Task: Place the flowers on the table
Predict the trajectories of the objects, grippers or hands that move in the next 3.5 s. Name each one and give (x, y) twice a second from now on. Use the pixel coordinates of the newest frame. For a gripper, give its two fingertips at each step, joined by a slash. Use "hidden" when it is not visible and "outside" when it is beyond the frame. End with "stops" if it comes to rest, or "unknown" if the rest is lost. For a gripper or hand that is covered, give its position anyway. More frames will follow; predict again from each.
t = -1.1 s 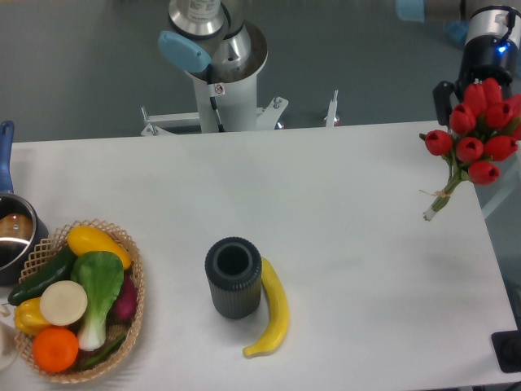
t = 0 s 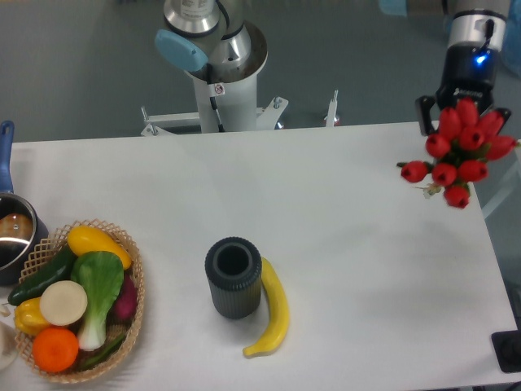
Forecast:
red tulip bouquet: (457, 153) (403, 209) (370, 247) (354, 270) (351, 281) stops
gripper: (467, 170)/(440, 166) (419, 209)/(395, 205) (389, 245)/(368, 240) (369, 268)/(349, 261) (368, 276)/(346, 268) (384, 273)/(345, 259) (450, 234)/(400, 228) (516, 161)/(460, 163)

